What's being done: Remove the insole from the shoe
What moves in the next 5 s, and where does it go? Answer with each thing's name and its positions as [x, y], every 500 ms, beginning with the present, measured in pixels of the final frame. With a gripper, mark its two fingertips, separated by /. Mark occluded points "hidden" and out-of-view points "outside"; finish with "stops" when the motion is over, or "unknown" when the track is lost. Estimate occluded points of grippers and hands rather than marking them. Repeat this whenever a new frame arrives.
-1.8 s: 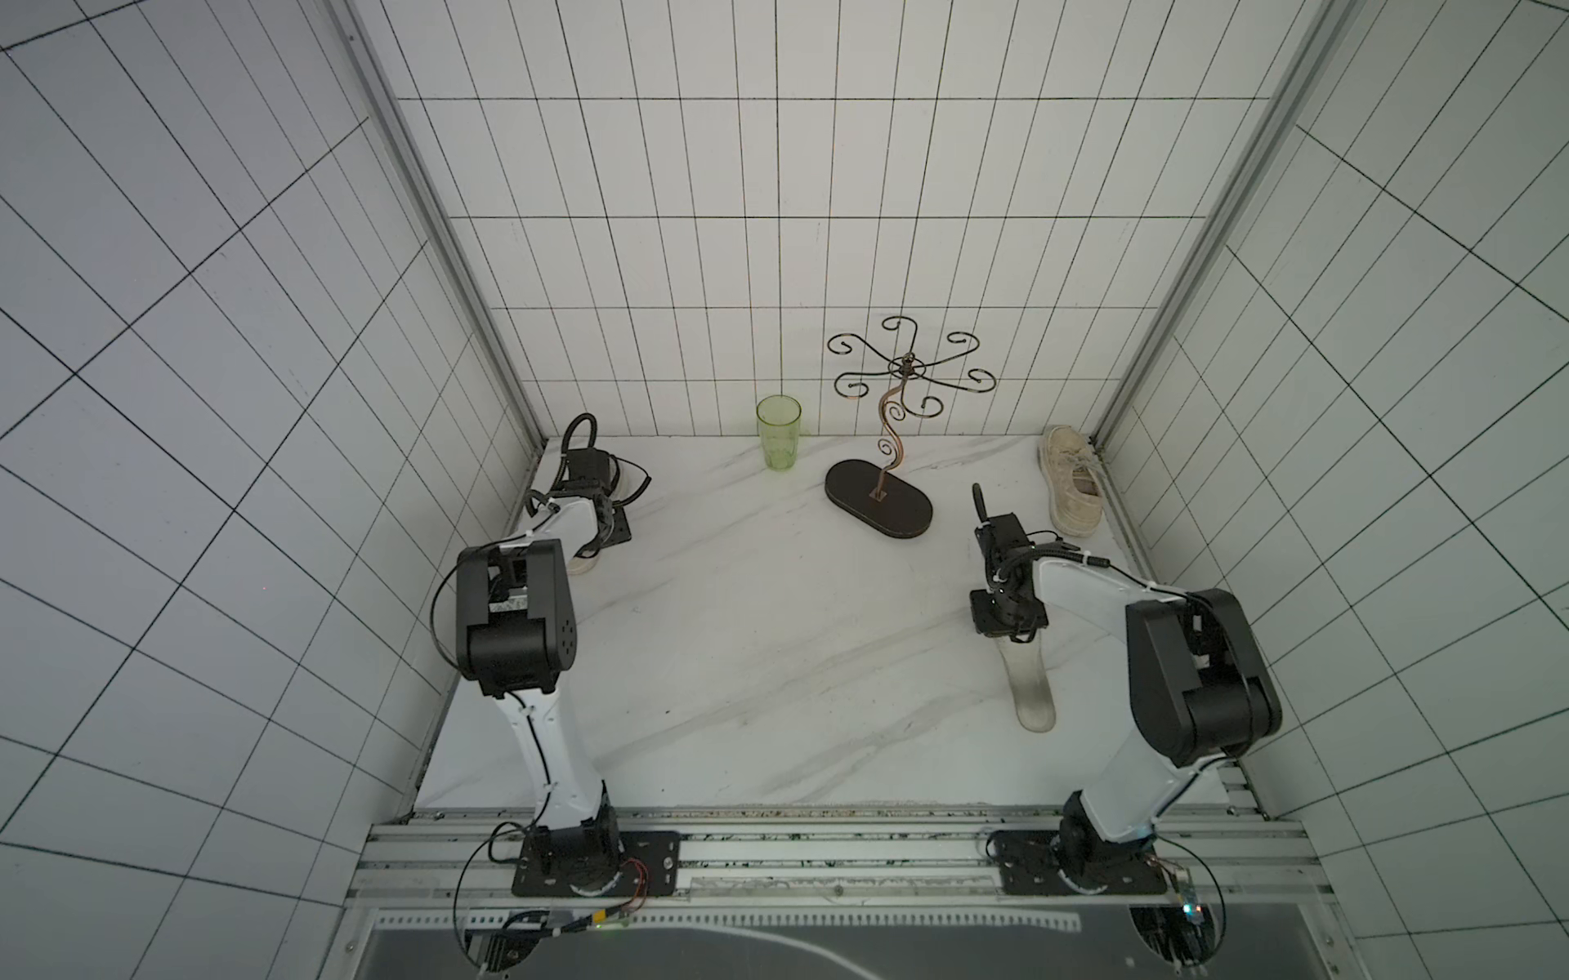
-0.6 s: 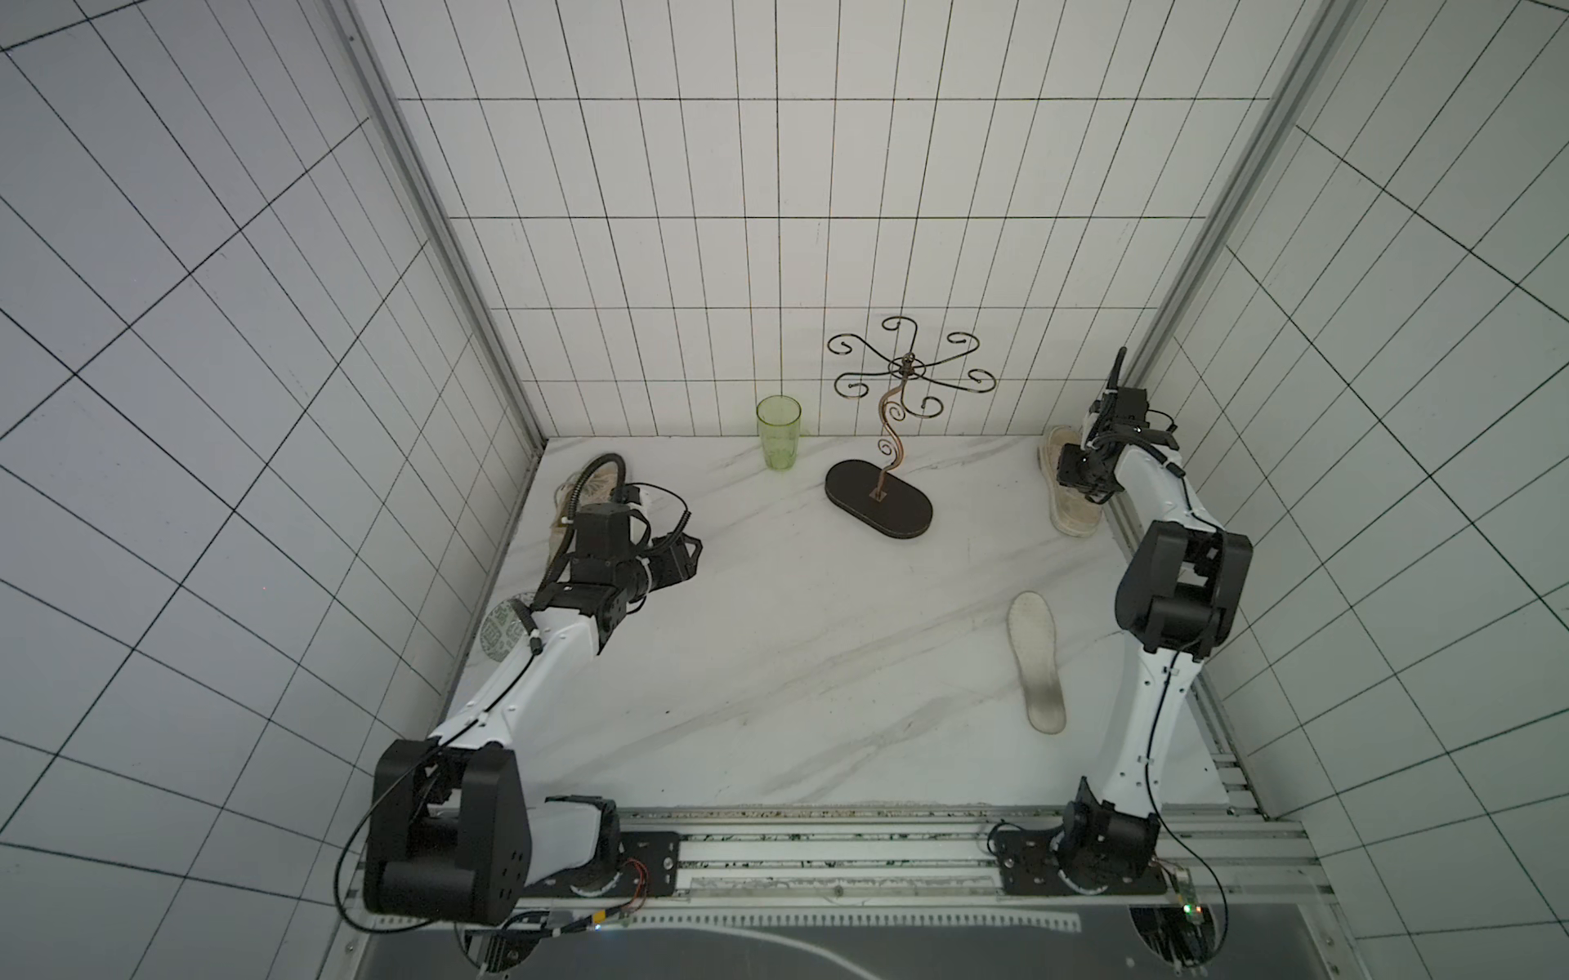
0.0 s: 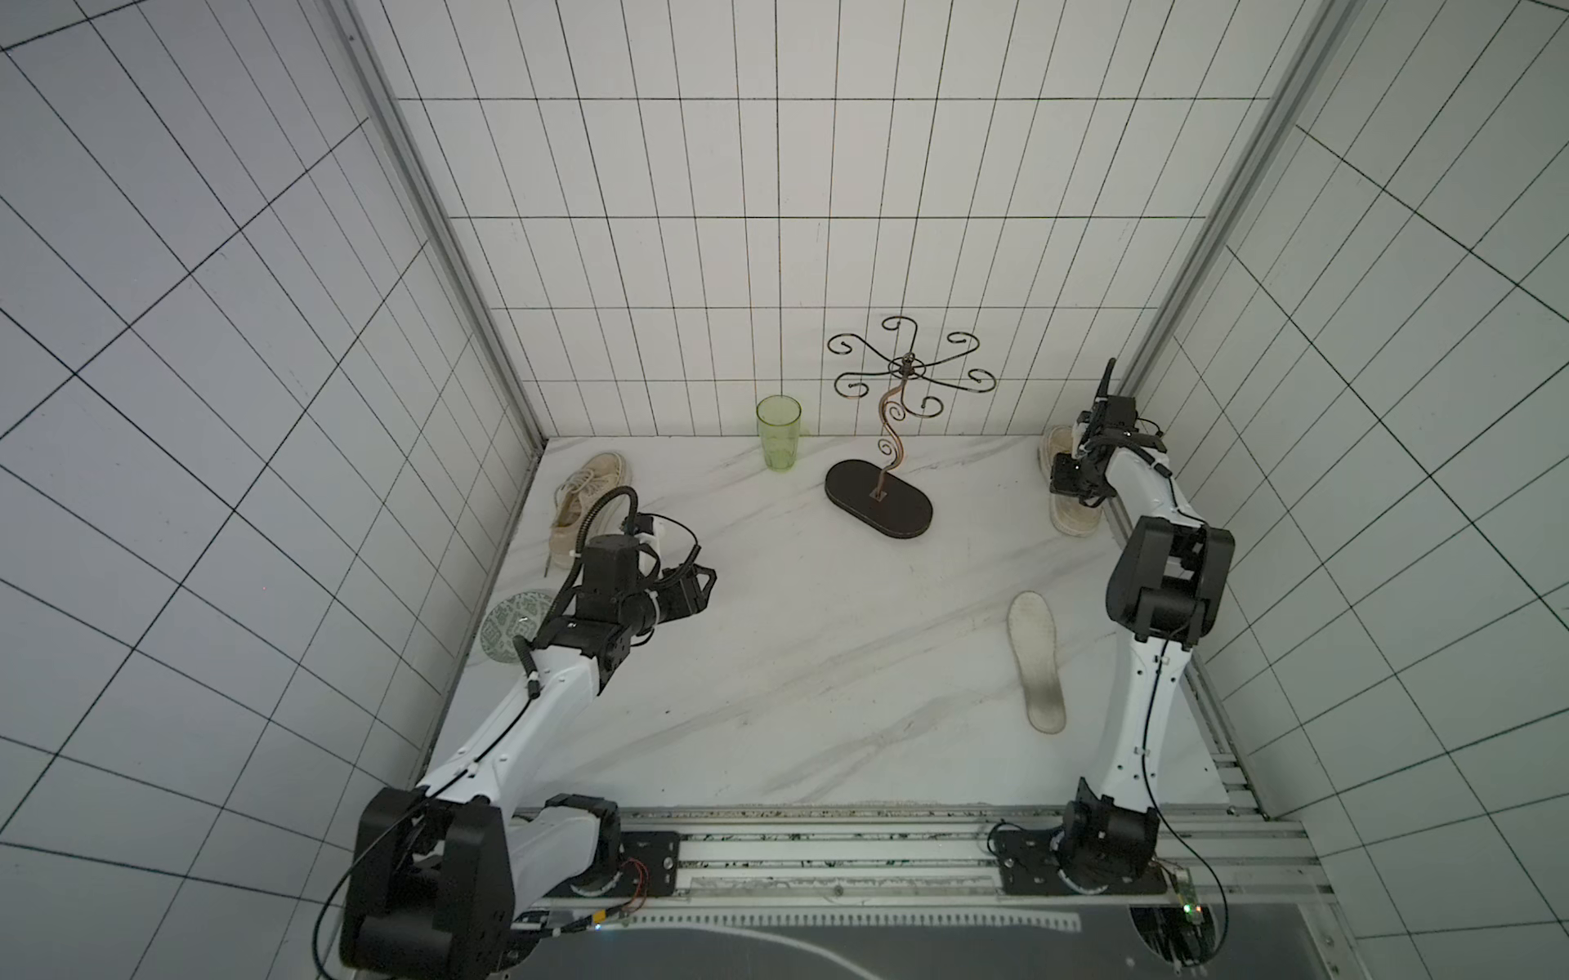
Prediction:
beige lace-up sneaker: [1071, 480] [1111, 468] [938, 608] [842, 631] [835, 643] stops
robot's left gripper: [685, 583]/[715, 575] [688, 580]/[718, 572] [687, 583]/[717, 576] [678, 596]/[709, 588] [724, 618]/[755, 616] [803, 586]/[831, 590] [850, 598]/[867, 602] [861, 608]/[865, 609] [865, 593]/[865, 593] [849, 565]/[850, 565] [776, 505]/[777, 505]
robot's right gripper: [1068, 485]/[1070, 485] [1100, 473]/[1103, 474] [947, 617]/[950, 617] [856, 643]/[857, 641] [848, 669]/[865, 636] [912, 606]/[939, 591] [896, 629]/[919, 616] [894, 642]/[916, 629] [888, 639]/[909, 627] [879, 639]/[899, 627] [877, 636]/[897, 625]

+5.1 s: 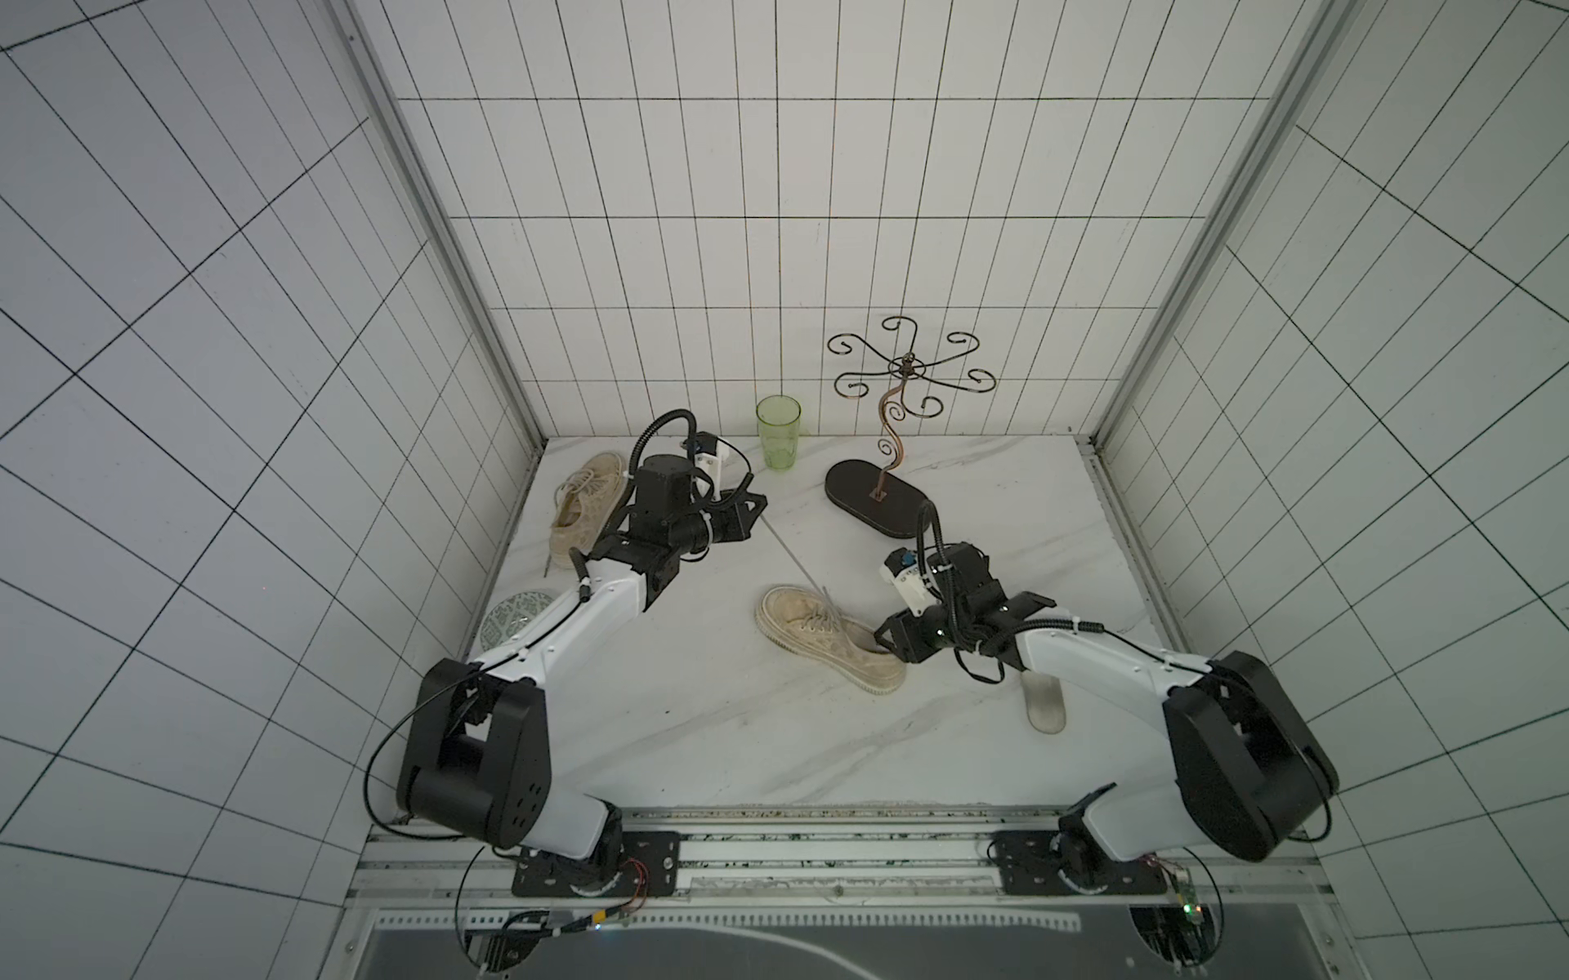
robot's left gripper: [766, 501]/[767, 501] [745, 488]/[748, 488] [739, 526]/[761, 521] [735, 578]/[757, 575] [732, 576]/[755, 573] [732, 576]/[755, 573] [730, 576]/[753, 572] [724, 577]/[747, 572] [746, 599]/[770, 597] [756, 607]/[781, 605] [757, 608]/[782, 606]
robot's right gripper: [877, 638]/[897, 627] [877, 637]/[897, 626] [870, 624]/[890, 611] [830, 642]/[848, 626] [840, 646]/[841, 645] [838, 649]/[843, 644] [818, 657]/[819, 655] [811, 632]/[840, 605] [868, 647]/[902, 628] [854, 668]/[886, 649] [854, 655]/[886, 638]

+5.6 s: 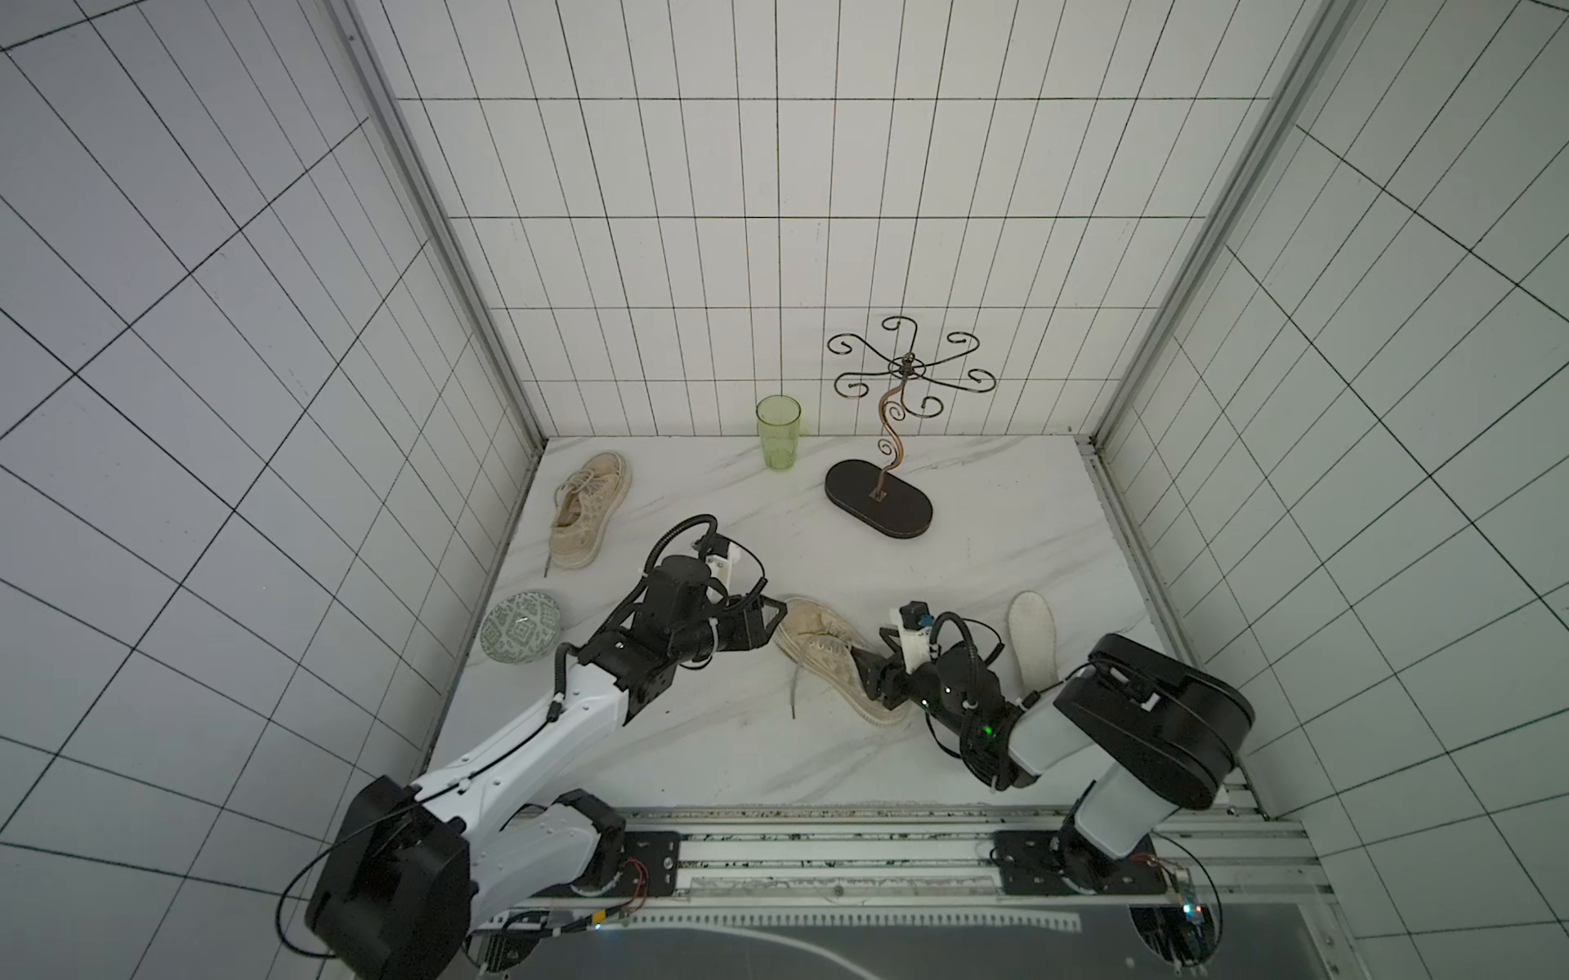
beige lace-up sneaker: [841, 659] [837, 657] [822, 648] [814, 644] [814, 644] [812, 643] [811, 642] [811, 642] [800, 638] stops
robot's right gripper: [850, 650]/[881, 633] [851, 650]/[882, 633] [831, 639]/[860, 620] [820, 623]/[849, 600] [812, 624]/[833, 604] [802, 643]/[819, 642] [801, 629]/[823, 634] [788, 621]/[808, 628] [782, 614]/[794, 620] [785, 621]/[793, 625] [781, 630]/[790, 624]

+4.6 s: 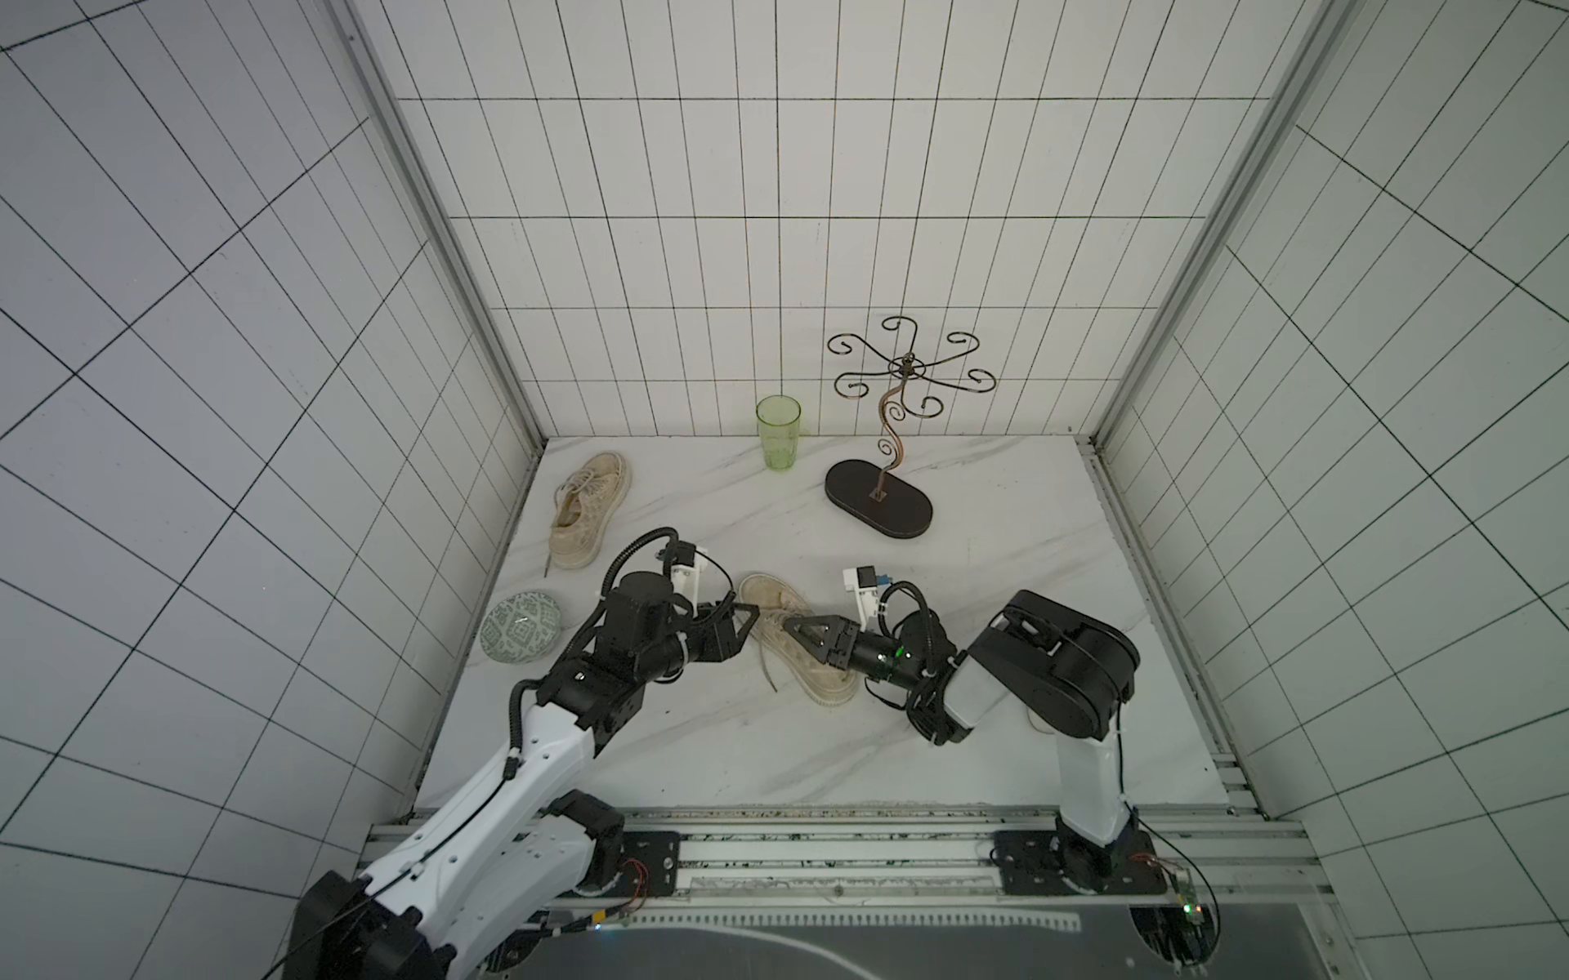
robot's right gripper: [785, 623]/[792, 626] [779, 630]/[788, 622] [773, 629]/[786, 610] [768, 613]/[783, 588] [790, 591]/[805, 565] [791, 621]/[805, 604] [781, 621]/[789, 610] [770, 618]/[774, 613] [758, 605]/[762, 596] [762, 551]/[766, 540] [767, 469]/[775, 455]

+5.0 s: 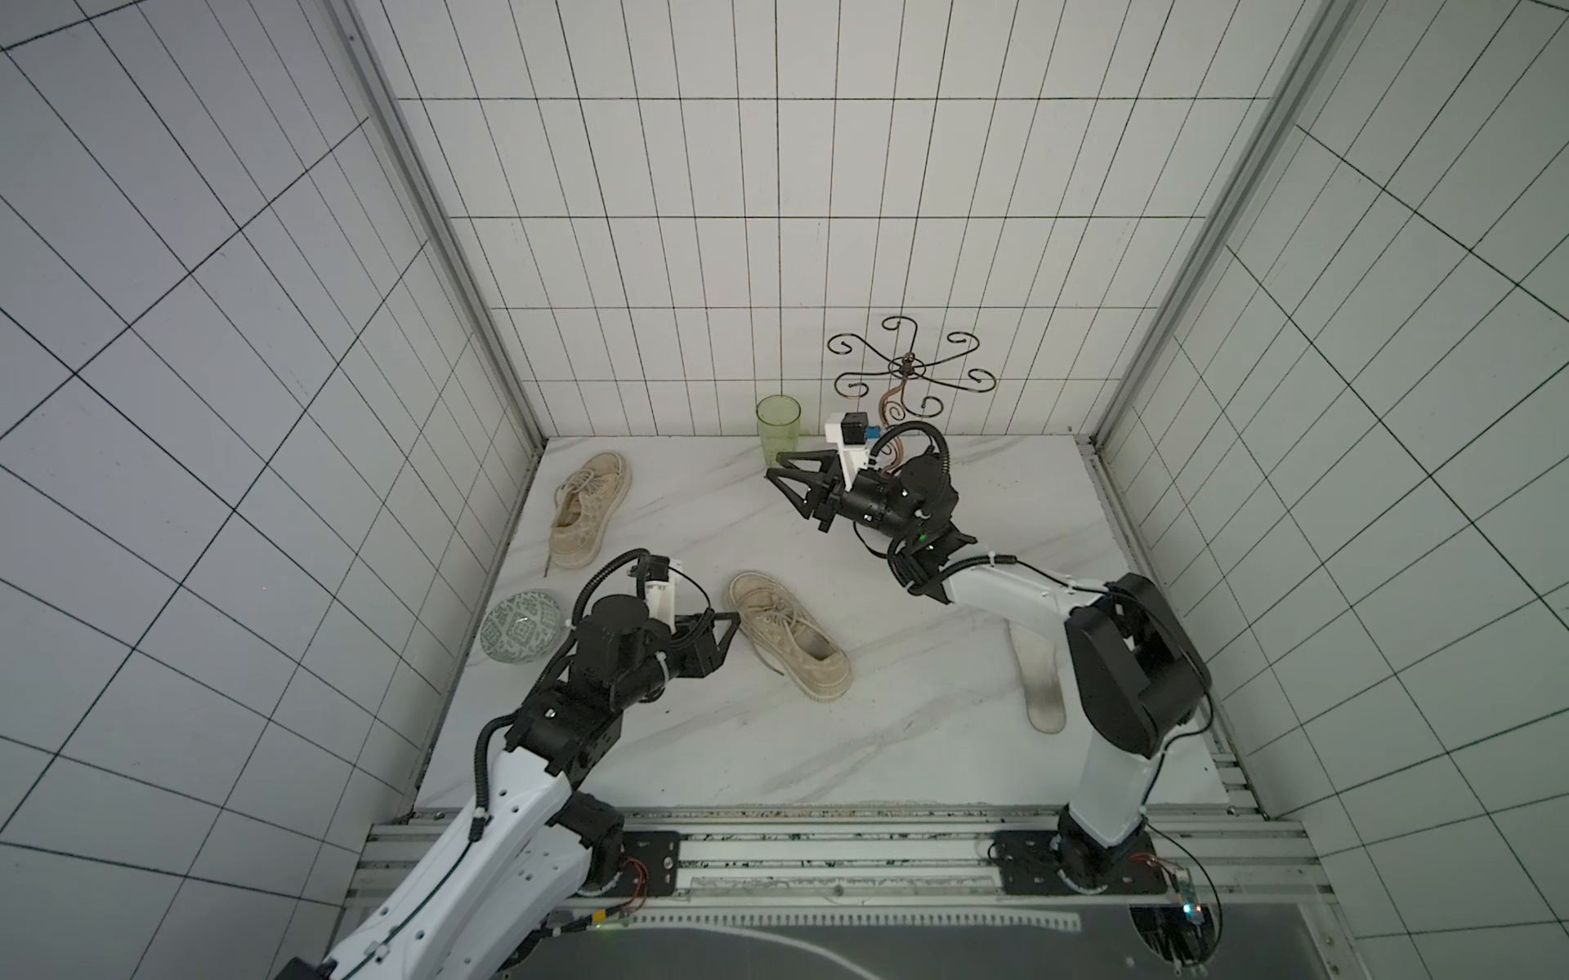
robot's left gripper: [711, 620]/[738, 618] [759, 647]/[786, 647] [777, 643]/[803, 644] [788, 646]/[789, 646] [781, 667]/[782, 667] stops
robot's right gripper: [771, 469]/[780, 455] [829, 570]/[845, 559] [813, 635]/[831, 619] [830, 632]/[832, 630] [830, 628]/[832, 627] [835, 625]/[852, 615] [826, 582]/[836, 575] [810, 629]/[815, 625] [816, 643]/[825, 635] stops

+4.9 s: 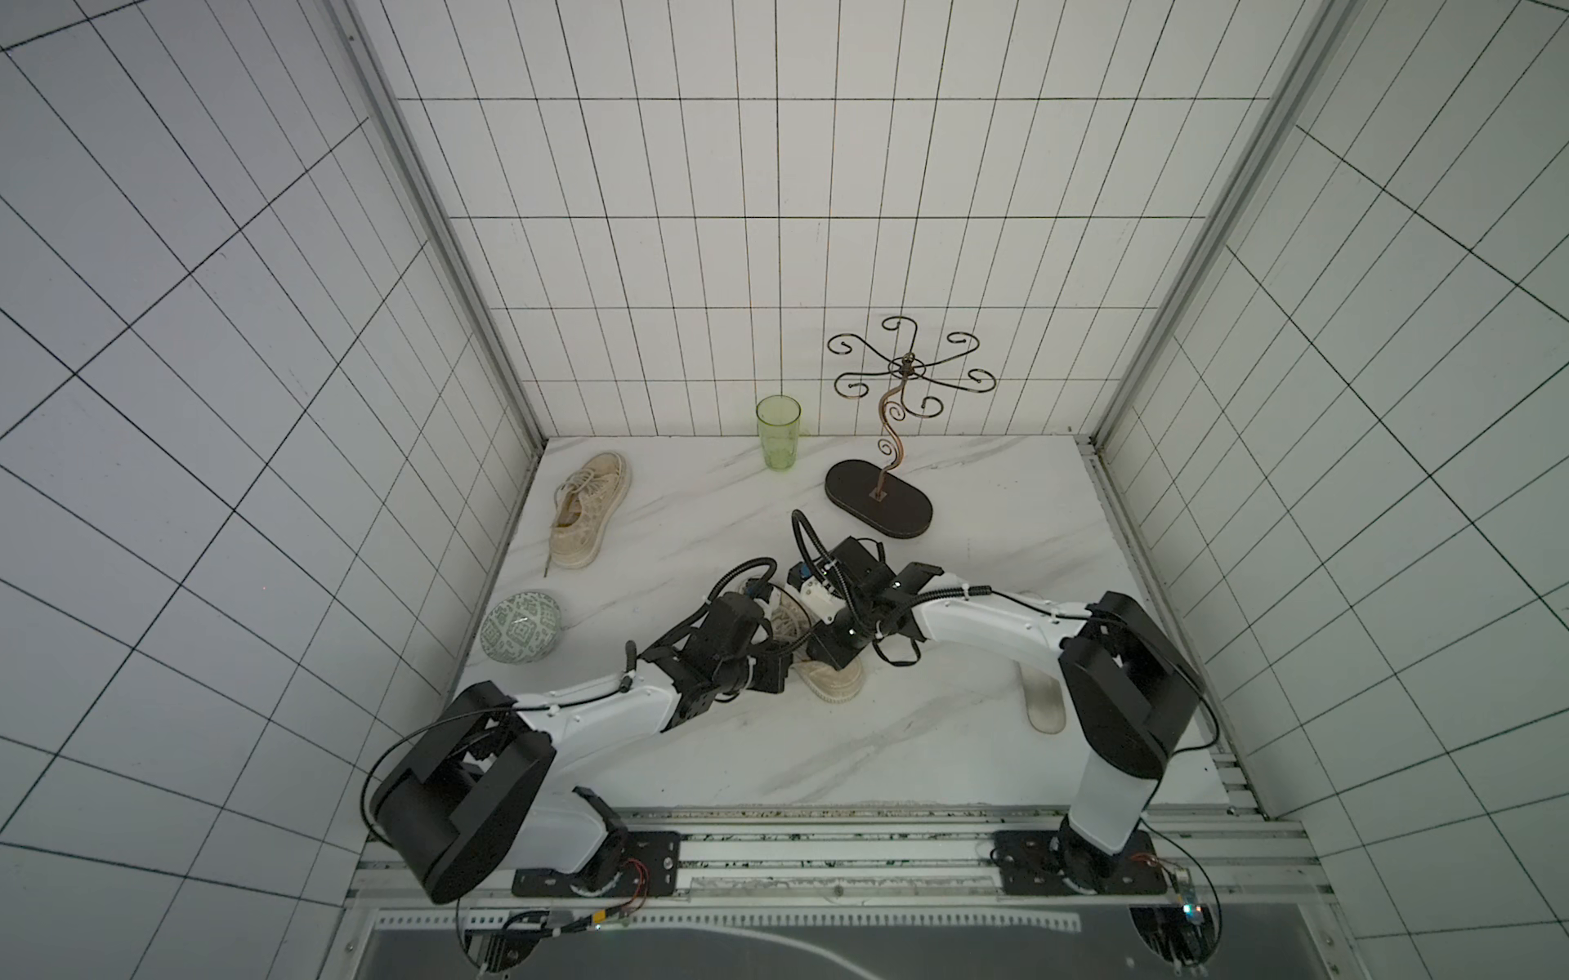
beige lace-up sneaker: [804, 642] [805, 641] [807, 639] [807, 638] [799, 633] [797, 630] [804, 630] [814, 617] [819, 612] [826, 592] [829, 578]
robot's left gripper: [789, 660]/[790, 660] [790, 659]/[791, 659] [790, 659]/[791, 659] [789, 660]/[790, 660] [780, 655]/[780, 655] [778, 655]/[779, 655] [778, 655]/[779, 655] [788, 640]/[789, 640] [794, 636]/[795, 636] [802, 612]/[803, 612] [805, 588]/[806, 588]
robot's right gripper: [809, 655]/[820, 646] [810, 646]/[832, 628] [805, 653]/[829, 630] [802, 660]/[828, 631] [795, 659]/[818, 631] [801, 645]/[813, 631] [801, 634]/[802, 632] [810, 618]/[811, 617] [809, 619]/[810, 619] [809, 585]/[810, 586] [816, 571]/[816, 572]

